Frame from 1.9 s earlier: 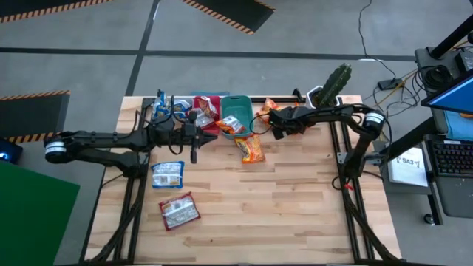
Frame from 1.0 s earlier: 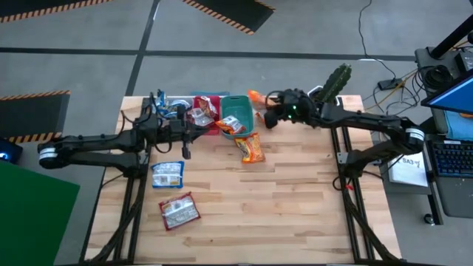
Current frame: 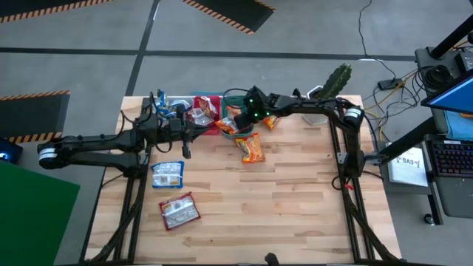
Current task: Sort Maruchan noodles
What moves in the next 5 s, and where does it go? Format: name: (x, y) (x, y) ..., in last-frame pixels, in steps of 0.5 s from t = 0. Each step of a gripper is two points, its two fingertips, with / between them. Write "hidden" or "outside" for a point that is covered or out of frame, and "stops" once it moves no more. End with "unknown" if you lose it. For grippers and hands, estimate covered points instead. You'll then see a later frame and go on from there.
orange noodle packet: (271, 118) (271, 118) (271, 118) (271, 118) (271, 115) (271, 113) (271, 106) (262, 95) (253, 92) (243, 100) (240, 104)
robot's right gripper: (238, 121)/(241, 120) (240, 122)/(246, 119) (265, 116)/(270, 113) (267, 123)/(272, 119) (262, 123)/(271, 116) (268, 123)/(271, 121) (272, 114)/(272, 114) (257, 96)/(258, 96) (250, 100)/(250, 100) (243, 101)/(244, 101) (242, 105)/(242, 105)

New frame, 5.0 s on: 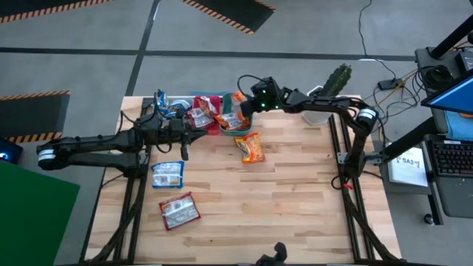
orange and yellow noodle packet: (250, 148) (250, 148) (250, 148) (250, 148) (250, 148) (250, 148) (250, 148) (250, 148) (249, 148) (247, 149) (239, 156)
robot's right gripper: (242, 105)/(242, 105) (245, 105)/(247, 104) (242, 94)/(247, 92) (242, 95)/(246, 93) (244, 97)/(246, 96) (244, 98)/(248, 95) (251, 149)/(253, 146) (244, 150)/(251, 144) (240, 155)/(246, 148) (243, 152)/(243, 151) (234, 156)/(234, 156)

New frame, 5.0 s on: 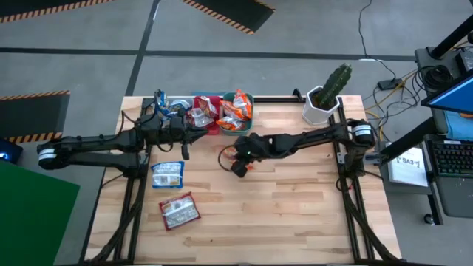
orange and yellow noodle packet: (239, 156) (218, 171) (218, 171) (218, 171) (219, 171) (221, 171) (223, 170) (225, 169) (228, 167) (225, 171) (224, 171)
robot's left gripper: (209, 131)/(209, 131) (209, 131)/(209, 131) (210, 142)/(210, 142) (210, 154)/(210, 154) (206, 173)/(206, 173) (210, 173)/(210, 173) (212, 172)/(212, 172) (215, 176)/(215, 176) stops
robot's right gripper: (234, 156)/(234, 156) (233, 132)/(233, 132) (248, 162)/(248, 162) (253, 166)/(253, 166) (244, 164)/(248, 160) (230, 166)/(238, 161) (224, 166)/(232, 160) (226, 169)/(233, 162) (225, 169)/(233, 163) (220, 174)/(223, 169) (221, 172)/(222, 171)

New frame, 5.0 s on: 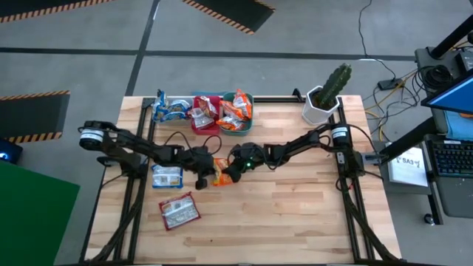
orange and yellow noodle packet: (224, 171) (229, 146) (233, 120) (235, 115) stops
robot's left gripper: (217, 173)/(217, 173) (214, 160)/(214, 160) (202, 144)/(202, 144) (203, 143)/(203, 143) (203, 142)/(203, 142) (204, 142)/(204, 142) (204, 142)/(204, 142) (202, 131)/(202, 131) (193, 150)/(193, 150) (177, 173)/(177, 173) (171, 172)/(171, 172)
robot's right gripper: (221, 172)/(222, 171) (225, 146)/(225, 145) (238, 113)/(238, 113) (238, 113)/(242, 112) (244, 104)/(249, 102) (237, 96)/(240, 95) (232, 104)/(232, 104) (232, 101)/(232, 101) (250, 130)/(250, 130) (257, 134)/(257, 134) (256, 134)/(256, 133)

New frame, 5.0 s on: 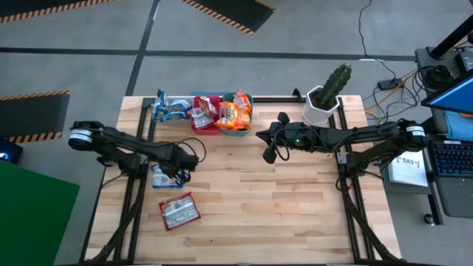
blue noodle packet: (168, 174) (213, 171) (222, 170) (223, 170) (223, 170) (221, 166) (206, 146) (191, 126) (177, 106) (177, 107) (173, 108)
robot's left gripper: (171, 172)/(171, 172) (210, 171)/(210, 171) (217, 172)/(217, 178) (219, 175)/(218, 186) (220, 178)/(219, 184) (218, 176)/(218, 176) (206, 126)/(206, 126) (186, 88)/(186, 88) (180, 101)/(180, 101) (182, 102)/(182, 105) (181, 96)/(183, 103)

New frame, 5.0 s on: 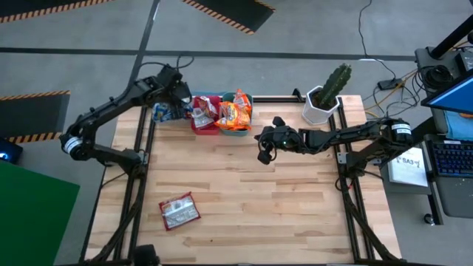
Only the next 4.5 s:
robot's left gripper: (181, 96)/(183, 103) (184, 94)/(186, 98) (185, 106)/(186, 107) (184, 97)/(184, 99) (189, 100)/(191, 101) (199, 124)/(199, 125) (195, 155)/(196, 156) (194, 167)/(195, 169) (187, 179)/(189, 185) (182, 194)/(186, 202)
robot's right gripper: (254, 137)/(254, 137) (254, 137)/(254, 137) (254, 137)/(254, 137) (254, 135)/(254, 135) (257, 130)/(257, 130) (256, 132)/(256, 132) (258, 127)/(258, 127) (261, 120)/(261, 120) (261, 121)/(261, 120) (259, 117)/(259, 117)

